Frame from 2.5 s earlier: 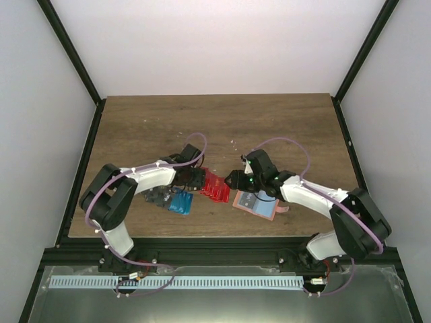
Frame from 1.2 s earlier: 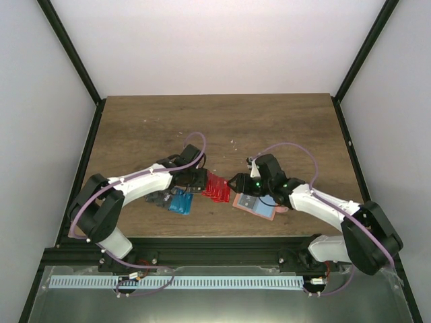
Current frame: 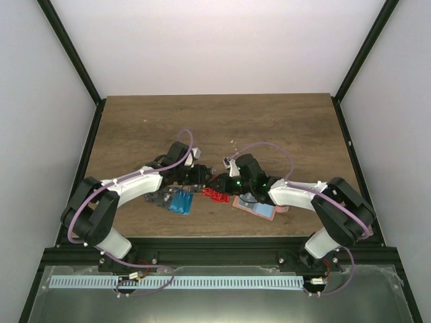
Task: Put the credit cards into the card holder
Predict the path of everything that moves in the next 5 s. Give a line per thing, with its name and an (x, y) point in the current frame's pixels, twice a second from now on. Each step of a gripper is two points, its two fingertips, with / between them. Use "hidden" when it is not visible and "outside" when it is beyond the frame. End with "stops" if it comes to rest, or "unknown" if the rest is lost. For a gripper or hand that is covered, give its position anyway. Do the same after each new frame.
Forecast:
black VIP card: (207, 174) (206, 174) (204, 174) (206, 175) (210, 176) (214, 178) (218, 179) stops
robot's left gripper: (201, 178)/(212, 177) (199, 177)/(210, 176) (197, 178)/(208, 177) (197, 178)/(210, 177) (193, 174)/(206, 174) (203, 167)/(208, 171) (206, 169)/(209, 174) (208, 170)/(210, 175) stops
robot's right gripper: (208, 186)/(211, 187) (207, 185)/(208, 185) (206, 186)/(206, 186) (209, 187)/(209, 187) (222, 188)/(222, 188) (228, 186)/(228, 186) stops

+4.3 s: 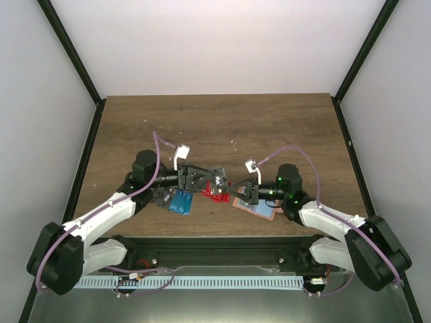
black VIP card: (219, 180) (219, 180) (218, 180) (215, 176) (213, 173) (211, 174) (210, 179) (216, 181) (222, 183) (234, 186) (248, 191)
black VIP card: (195, 185) (195, 185) (195, 185) (195, 185) (195, 185) (196, 185) (197, 185) (203, 186) (208, 186) (212, 188) (213, 189)
robot's left gripper: (209, 172)/(212, 176) (209, 173)/(213, 177) (210, 174)/(214, 178) (210, 174)/(215, 177) (209, 173)/(215, 176) (210, 174)/(210, 175) (208, 181)/(208, 181) (205, 188)/(206, 188) (214, 185)/(214, 185) (235, 186)/(235, 186) (246, 189)/(247, 189)
robot's right gripper: (227, 190)/(227, 190) (227, 190)/(227, 190) (227, 189)/(227, 189) (225, 186)/(225, 186) (220, 183)/(220, 183) (219, 184)/(219, 184) (216, 189)/(217, 189) (216, 191)/(222, 193) (226, 182)/(237, 183) (237, 188)/(246, 190) (254, 190)/(262, 194)

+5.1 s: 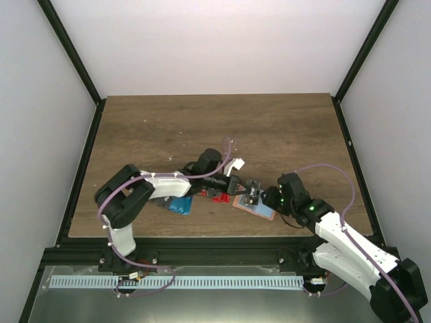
pink card holder with blue sleeves: (256, 204) (256, 204) (256, 204) (256, 204) (256, 203) (255, 203) (253, 202) (252, 202) (251, 201) (249, 200) (247, 199)
robot's right gripper: (262, 195)/(269, 199) (275, 210)/(280, 214) (274, 210)/(278, 213) (272, 209)/(276, 212) (272, 208)/(275, 212) (272, 208)/(275, 211) (271, 208)/(273, 210) (269, 209)/(272, 211) (267, 209)/(270, 211) stops

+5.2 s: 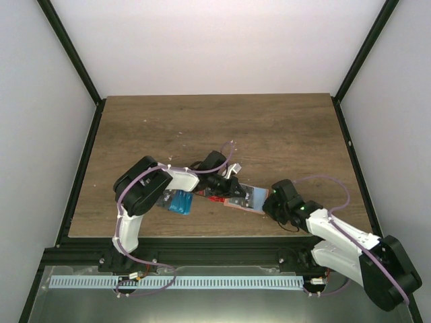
robot's left gripper: (245, 196)/(245, 196) (245, 198)/(245, 198) (241, 198)/(241, 198) (242, 197)/(243, 197) (246, 196)/(246, 196) (248, 194)/(248, 194) (250, 194)/(250, 194) (254, 194)/(255, 194) (251, 193)/(256, 192) (241, 189)/(252, 190) (245, 188)/(247, 188)
robot's right gripper: (264, 207)/(266, 209) (264, 206)/(266, 208) (263, 206)/(266, 208) (263, 206)/(265, 208) (262, 206)/(265, 208) (261, 205)/(264, 207) (260, 205)/(263, 207) (260, 204)/(270, 211) (262, 198)/(274, 206) (262, 192)/(274, 200) (256, 189)/(267, 197)

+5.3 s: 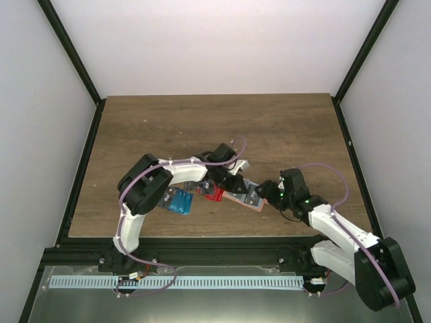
black VIP card: (253, 196) (253, 195) (253, 194) (255, 197) (259, 200) (261, 202) (261, 201) hidden hidden hidden hidden
pink card holder with blue sleeves: (246, 194) (246, 194) (246, 194) (248, 197) (252, 201) stops
robot's left gripper: (245, 192)/(246, 192) (246, 194)/(246, 194) (246, 194)/(246, 194) (246, 194)/(246, 194) (253, 201)/(253, 201) (254, 199)/(254, 199) (240, 188)/(240, 189) (201, 180)/(208, 181) (192, 192)/(200, 192) (196, 194)/(203, 193) (200, 195)/(206, 193)
robot's right gripper: (256, 189)/(266, 196) (255, 190)/(265, 197) (254, 188)/(264, 196) (253, 190)/(262, 197) (254, 190)/(264, 197) (255, 193)/(264, 199) (251, 191)/(260, 197) (220, 178)/(231, 183) (210, 176)/(215, 177) (209, 182)/(212, 182) (210, 184)/(212, 185)

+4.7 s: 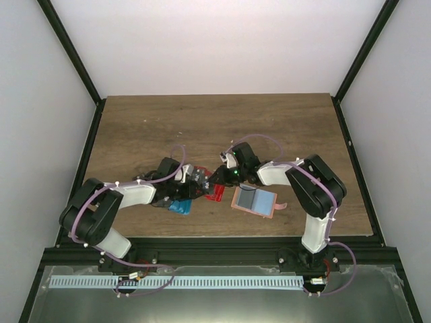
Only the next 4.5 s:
black VIP card: (208, 184) (207, 182) (208, 181) (208, 179) (209, 177) (212, 169) (224, 163) (231, 164) (235, 165) (233, 174)
robot's left gripper: (198, 195)/(205, 194) (201, 195)/(207, 194) (202, 194)/(206, 193) (204, 190)/(207, 190) (207, 189)/(207, 188) (208, 184)/(208, 184) (220, 175)/(220, 175) (229, 178)/(229, 178) (226, 176)/(229, 178) (227, 173)/(228, 174)
robot's right gripper: (209, 182)/(212, 182) (210, 184)/(212, 185) (210, 185)/(212, 186) (210, 186)/(212, 187) (210, 186)/(212, 187) (214, 179)/(219, 180) (224, 176)/(234, 177) (233, 172)/(235, 172) (235, 174)/(235, 174) (234, 183)/(234, 183)

